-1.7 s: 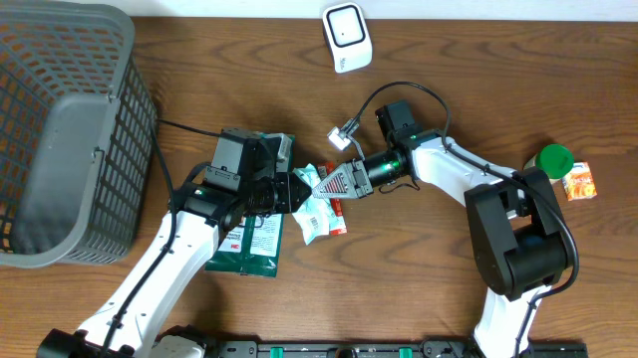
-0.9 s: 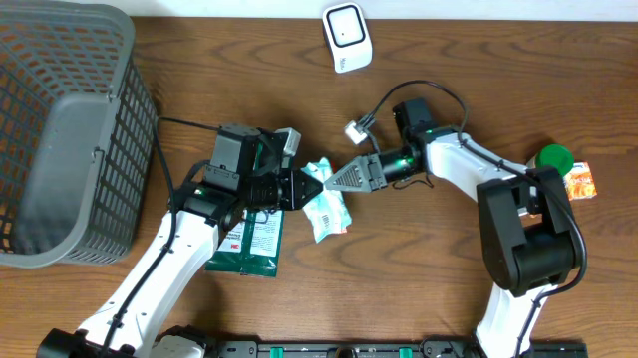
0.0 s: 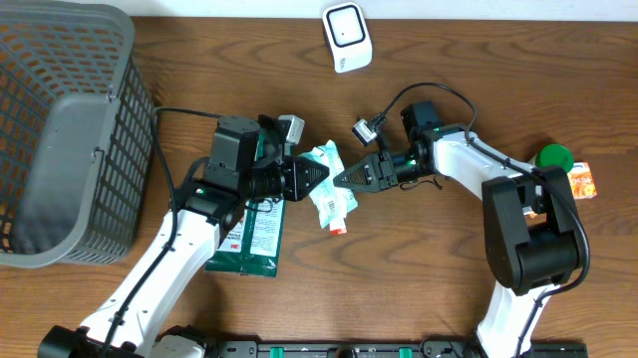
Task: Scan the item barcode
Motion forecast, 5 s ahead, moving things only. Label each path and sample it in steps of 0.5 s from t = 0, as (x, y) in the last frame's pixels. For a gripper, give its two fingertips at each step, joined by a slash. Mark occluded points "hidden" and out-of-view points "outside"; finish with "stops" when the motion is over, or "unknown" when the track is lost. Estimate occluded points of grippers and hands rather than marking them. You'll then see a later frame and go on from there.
pale teal wipes packet: (329, 184) (329, 182) (331, 180) (331, 180) (327, 182) (325, 184) (324, 185) (327, 182) (336, 175) (356, 138) hidden
robot's left gripper: (324, 169)/(327, 170) (307, 165)/(331, 168) (289, 184)/(316, 184) (289, 195)/(315, 195) (298, 200)/(325, 202) (300, 200)/(324, 202) (301, 199)/(321, 201) (307, 201)/(319, 201) (248, 180)/(264, 179) (188, 188)/(200, 183) (181, 190)/(220, 174)
robot's right gripper: (336, 182)/(335, 183) (335, 183)/(335, 183) (344, 178)/(344, 178) (343, 179)/(343, 179) (337, 182)/(337, 182) (333, 186)/(333, 186) (333, 185)/(333, 185) (334, 187)/(334, 187) (339, 192)/(339, 192) (374, 141)/(374, 141) (356, 118)/(356, 118)

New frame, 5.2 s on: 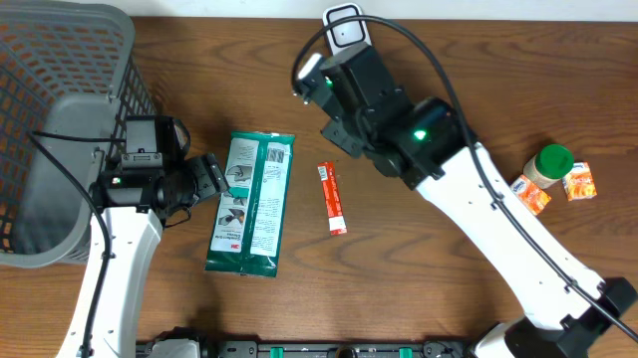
pale teal wipes packet: hidden hidden hidden (332, 27) (328, 35) (329, 34) (327, 24) (329, 20) (359, 59) (408, 119) (457, 171)
robot's right gripper: (343, 101)/(343, 101) (325, 55)/(325, 55) (316, 39)/(316, 39) (339, 28)/(339, 28) (332, 36)/(332, 36) (334, 38)/(334, 38) (336, 21)/(336, 21) (338, 30)/(338, 30) (364, 42)/(364, 42) (420, 133)/(420, 133) (467, 176)/(469, 175)

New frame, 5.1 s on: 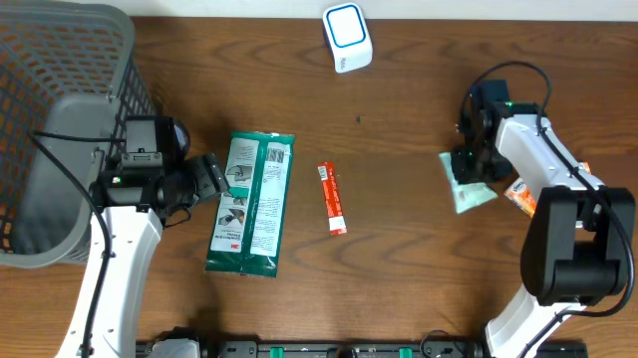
pale teal wipes packet: (467, 181) (484, 183) (457, 180) (430, 177) (403, 174) (404, 176) (405, 178) (405, 177) (403, 176) (398, 175) (395, 176)
robot's right gripper: (461, 180)/(483, 178) (457, 178)/(495, 176) (452, 178)/(498, 175) (421, 174)/(461, 173) (402, 165)/(420, 167) (415, 152)/(416, 150) (350, 169)/(350, 169) (361, 165)/(363, 164) (403, 164)/(407, 164) (386, 161)/(386, 161) (353, 165)/(355, 165)

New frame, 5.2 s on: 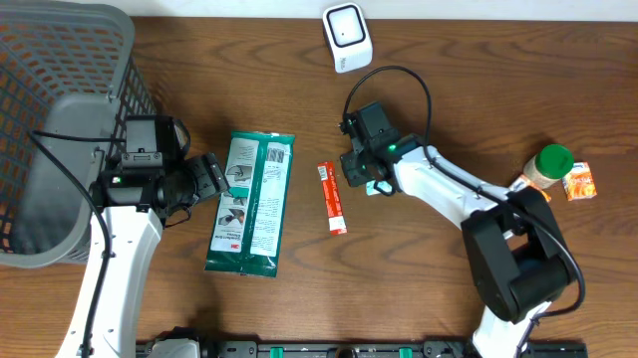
pale teal wipes packet: (396, 176) (421, 192) (436, 201) (436, 202) (437, 202) (467, 205) (488, 207) (488, 207) (490, 199) stops
robot's left gripper: (181, 191)/(221, 175) (182, 191)/(221, 175) (182, 191)/(221, 175) (182, 191)/(221, 175) (182, 191)/(221, 175) (181, 191)/(221, 175) (182, 191)/(221, 175) (182, 191)/(221, 175) (181, 191)/(221, 175) (182, 186)/(220, 168) (246, 188)/(248, 187)
robot's right gripper: (355, 166)/(358, 165) (406, 165)/(406, 165) (434, 167)/(434, 167) (381, 171)/(391, 168) (395, 202)/(395, 202) (445, 195)/(445, 195) (446, 188)/(457, 187) (394, 189)/(402, 189) (346, 204)/(355, 201) (347, 202)/(358, 198) (347, 202)/(360, 197)

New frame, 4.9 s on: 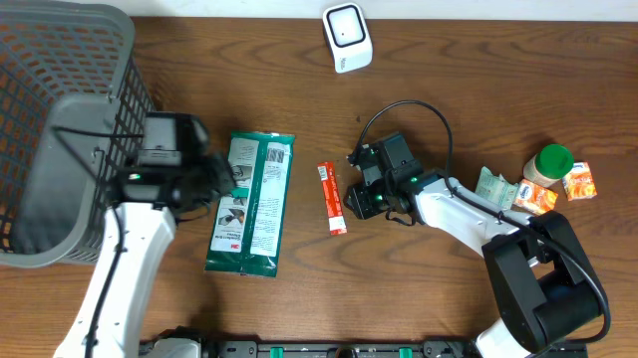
robot's left gripper: (229, 179)/(231, 179) (310, 194)/(312, 194) (321, 195)/(323, 195) (321, 195)/(323, 195) (323, 192)/(325, 192) (322, 193)/(326, 192) (324, 194)/(327, 193) (326, 195)/(329, 195) (324, 195)/(327, 195) (320, 197)/(323, 196) (307, 186)/(309, 186)
robot's right gripper: (345, 203)/(359, 198) (360, 196)/(377, 195) (357, 198)/(372, 197) (357, 198)/(372, 197) (358, 198)/(373, 196) (358, 198)/(373, 196) (358, 198)/(374, 196) (358, 197)/(373, 196) (342, 209)/(354, 208) stops

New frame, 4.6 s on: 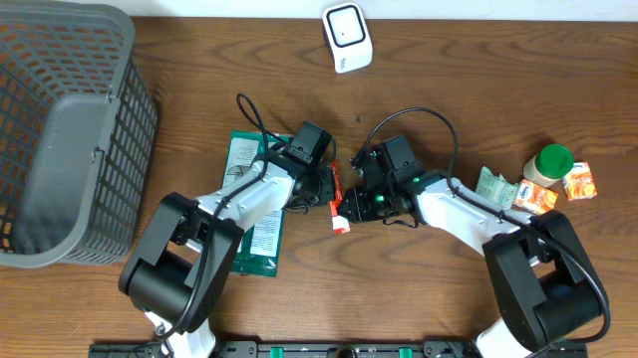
red stick sachet: (336, 197) (336, 197) (337, 196) (339, 195) (337, 195) (337, 194) (383, 185) (429, 177) (439, 181) (438, 182) (433, 180)
robot's left gripper: (320, 197)/(323, 196) (311, 178)/(313, 178) (333, 193)/(335, 192) (335, 192)/(336, 192) (334, 193)/(335, 193) (331, 191)/(333, 191) (291, 170)/(297, 169) (238, 184)/(252, 181) (220, 184)/(253, 178) stops
robot's right gripper: (338, 212)/(351, 210) (337, 210)/(350, 209) (337, 210)/(350, 209) (337, 211)/(349, 210) (330, 216)/(340, 215) (336, 217)/(336, 217) (373, 198)/(373, 198) (426, 166)/(426, 166) (426, 183)/(436, 177) (451, 177)/(459, 179) (434, 199)/(442, 202)

